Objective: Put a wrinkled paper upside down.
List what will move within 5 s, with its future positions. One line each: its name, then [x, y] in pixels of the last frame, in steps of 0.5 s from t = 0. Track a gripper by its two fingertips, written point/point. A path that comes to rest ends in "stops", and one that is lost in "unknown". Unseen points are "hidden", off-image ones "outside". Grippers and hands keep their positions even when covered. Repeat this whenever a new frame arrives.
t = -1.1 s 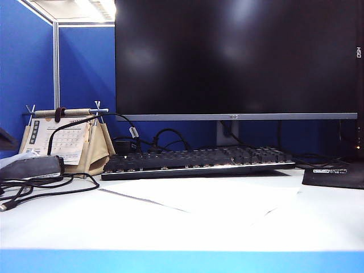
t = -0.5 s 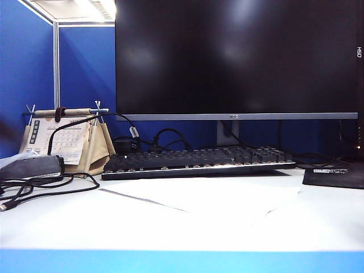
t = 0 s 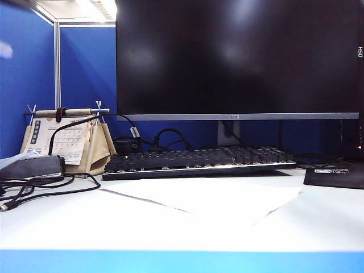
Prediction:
wrinkled white paper: [209, 197] [209, 197] [209, 197] [209, 197] [209, 197] [209, 197] [209, 197] [207, 197] [223, 192] [256, 184] [254, 126]
left gripper: [35, 6]/[11, 51] [40, 10]/[16, 57] [40, 13]/[15, 62] [67, 16]/[41, 57] [90, 28]/[63, 58] [92, 29]/[66, 58] [93, 29]/[66, 58] [97, 25]/[71, 53] [98, 25]/[71, 53] [98, 24]/[72, 52] [100, 22]/[73, 51]
right gripper: outside [341, 43]/[352, 72] [310, 86]/[330, 113] [305, 129]/[335, 152] [295, 167]/[326, 186] [288, 170]/[318, 188] [272, 172]/[301, 188] [271, 176]/[293, 189] [282, 166]/[294, 170] [294, 139]/[299, 140] [300, 62]/[304, 62]

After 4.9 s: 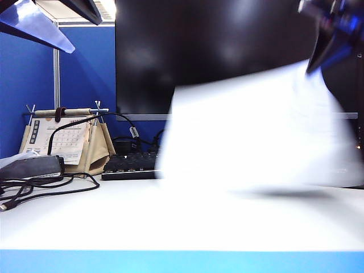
wrinkled white paper: [255, 134] [251, 106] [255, 135] [262, 176] [268, 181] [273, 190] [283, 201] [287, 204] stops
left gripper: [100, 22]/[73, 51] [100, 22]/[73, 51] [99, 23]/[73, 51] [98, 22]/[72, 51] [88, 7]/[64, 29] outside outside [24, 48]/[0, 92] [22, 108]/[0, 150] [12, 160]/[0, 199] [11, 173]/[0, 212]
right gripper: [308, 73]/[311, 73] [280, 31]/[283, 31] [274, 86]/[277, 87] [281, 143]/[285, 145] [267, 146]/[271, 148] [250, 149]/[267, 154] [232, 109]/[255, 124] [293, 42]/[315, 53] outside outside outside

